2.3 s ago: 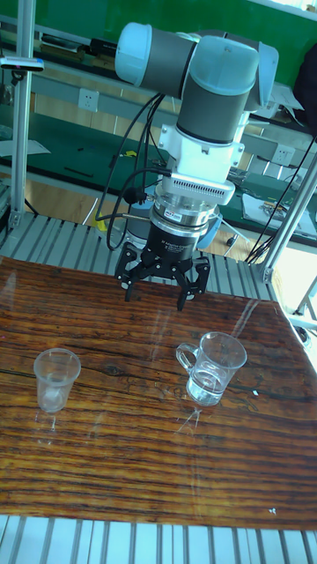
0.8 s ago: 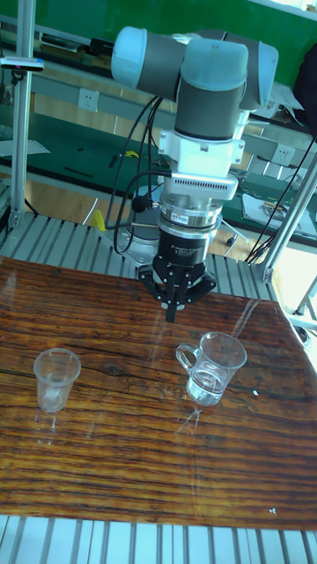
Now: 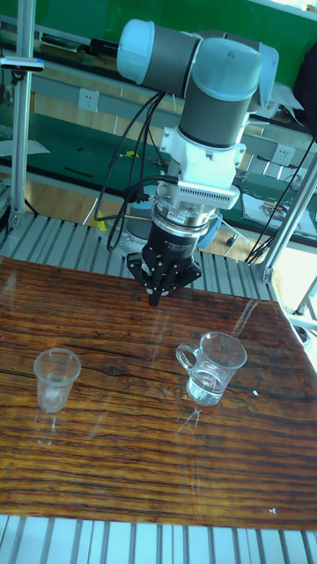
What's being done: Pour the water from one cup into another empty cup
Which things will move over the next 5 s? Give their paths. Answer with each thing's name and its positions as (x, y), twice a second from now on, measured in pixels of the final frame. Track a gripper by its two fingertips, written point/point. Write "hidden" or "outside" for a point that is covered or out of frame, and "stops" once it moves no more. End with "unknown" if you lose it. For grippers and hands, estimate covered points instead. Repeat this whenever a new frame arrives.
black two-finger gripper: (151, 304)/(156, 305) (147, 299)/(151, 300) (147, 298)/(151, 299) (148, 298)/(152, 298) (150, 303)/(154, 303) (148, 298)/(152, 298) (154, 298)/(158, 298) (162, 301)/(168, 301) (171, 314)/(185, 312) (178, 325)/(200, 321) (188, 340)/(207, 335)

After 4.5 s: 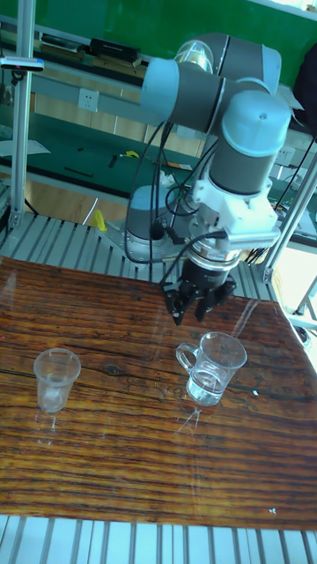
black two-finger gripper: (178, 325)/(200, 321) (188, 340)/(207, 335) (192, 344)/(210, 339) (194, 341)/(210, 335) (194, 339)/(210, 333) (193, 338)/(207, 332) (191, 336)/(205, 330) (188, 339)/(201, 333) (185, 346)/(198, 340) (188, 352)/(200, 346) (188, 354)/(200, 349)

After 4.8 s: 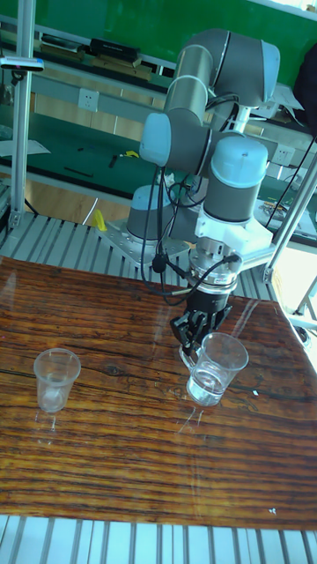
clear mug with handle: (215, 368) (212, 369) (210, 369) (203, 369) (193, 367) (185, 363) (183, 358) (184, 353) (182, 351) (180, 349) (179, 351)
black two-finger gripper: (189, 355)/(201, 349) (188, 354)/(199, 349) (187, 353)/(197, 350) (185, 350)/(194, 349) (182, 346)/(192, 347) (180, 344)/(190, 347) (181, 341)/(192, 344) (184, 336)/(195, 340) (183, 335)/(194, 339) (182, 334)/(193, 339) (181, 336)/(191, 340)

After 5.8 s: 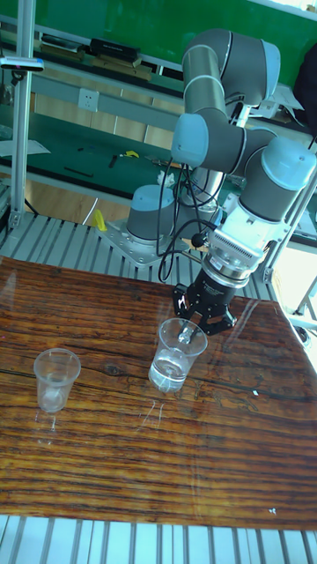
clear mug with handle: (177, 354) (177, 356) (179, 357) (180, 358) stops
black two-finger gripper: (179, 339)/(189, 343) (179, 340)/(190, 344) (180, 341)/(191, 345) (181, 342)/(192, 346) (181, 343)/(192, 347) (180, 342)/(193, 347) (179, 342)/(195, 347) (179, 340)/(196, 347) (180, 336)/(197, 342) (185, 325)/(201, 331) (190, 313)/(206, 319)

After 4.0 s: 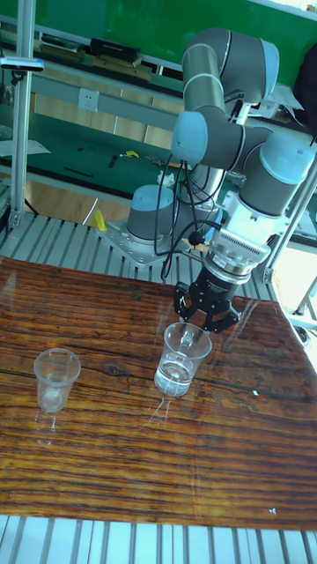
black two-finger gripper: (180, 336)/(197, 342) (185, 325)/(201, 331) (190, 313)/(206, 319) (199, 311)/(214, 315) (216, 317)/(229, 316) (226, 327)/(234, 321) (229, 340)/(233, 331) (218, 337)/(223, 328) (207, 335)/(213, 326) (202, 336)/(210, 328) (198, 338)/(207, 332)

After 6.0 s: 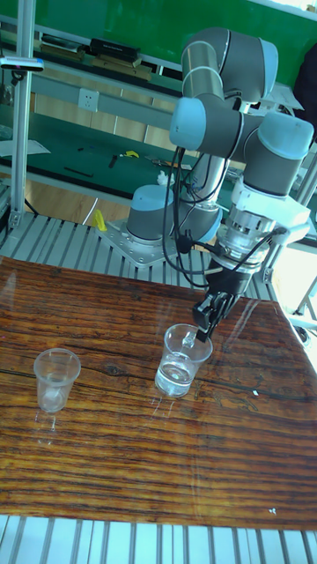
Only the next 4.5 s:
clear mug with handle: (182, 359) (183, 360) (185, 360) (183, 359) (175, 354) (170, 352) (168, 354) (167, 355) (167, 354) (166, 353)
black two-finger gripper: (201, 341)/(205, 339) (202, 341)/(206, 340) (204, 342)/(208, 341) (202, 342)/(206, 342) (196, 341)/(201, 342) (191, 342)/(197, 344) (190, 345)/(196, 347) (190, 347)/(195, 349) (189, 346)/(194, 348) (188, 344)/(193, 347)

